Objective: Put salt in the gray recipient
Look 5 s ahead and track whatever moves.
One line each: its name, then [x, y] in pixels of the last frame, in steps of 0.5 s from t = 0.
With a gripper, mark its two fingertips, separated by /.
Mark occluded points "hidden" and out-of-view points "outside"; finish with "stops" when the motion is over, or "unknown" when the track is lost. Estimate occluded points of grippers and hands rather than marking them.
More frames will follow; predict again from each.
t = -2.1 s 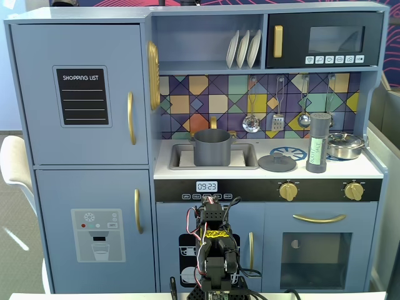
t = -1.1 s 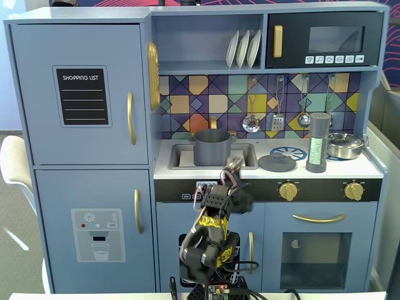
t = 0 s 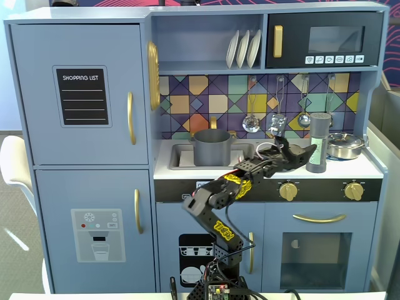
gray salt shaker with green label: [318, 142] [318, 142] [319, 142] [317, 140] [299, 125] [251, 105] [193, 100] [194, 108] [191, 99] [193, 102] [197, 109]
black robot gripper: [298, 147]/[316, 145] [309, 141]/[329, 141] [314, 140]/[338, 141] [311, 136]/[332, 136] [293, 118]/[310, 125] [248, 95]/[255, 111] [199, 91]/[189, 106] [204, 100]/[188, 113] [200, 89]/[184, 105] [202, 93]/[185, 108] [206, 101]/[190, 115]

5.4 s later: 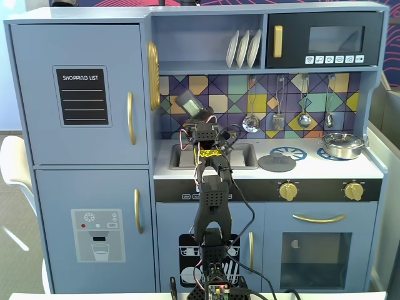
gray salt shaker with green label: [201, 116] [196, 103] [193, 106] [236, 105] [290, 112] [313, 132] [316, 142] stops
black robot gripper: [209, 107]/[193, 121] [205, 94]/[188, 109] [201, 97]/[185, 112] [229, 92]/[244, 111] [283, 107]/[303, 109] [305, 127]/[326, 127] [309, 137]/[330, 137] [309, 138]/[330, 139] [308, 138]/[330, 138] [306, 145]/[328, 147] [269, 161]/[281, 163]

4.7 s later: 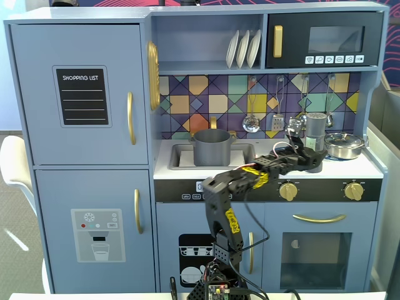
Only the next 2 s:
black robot gripper: [306, 149]/[327, 151] [246, 176]/[255, 177] [212, 204]/[217, 204] [213, 213]/[216, 213] [213, 214]/[217, 214]

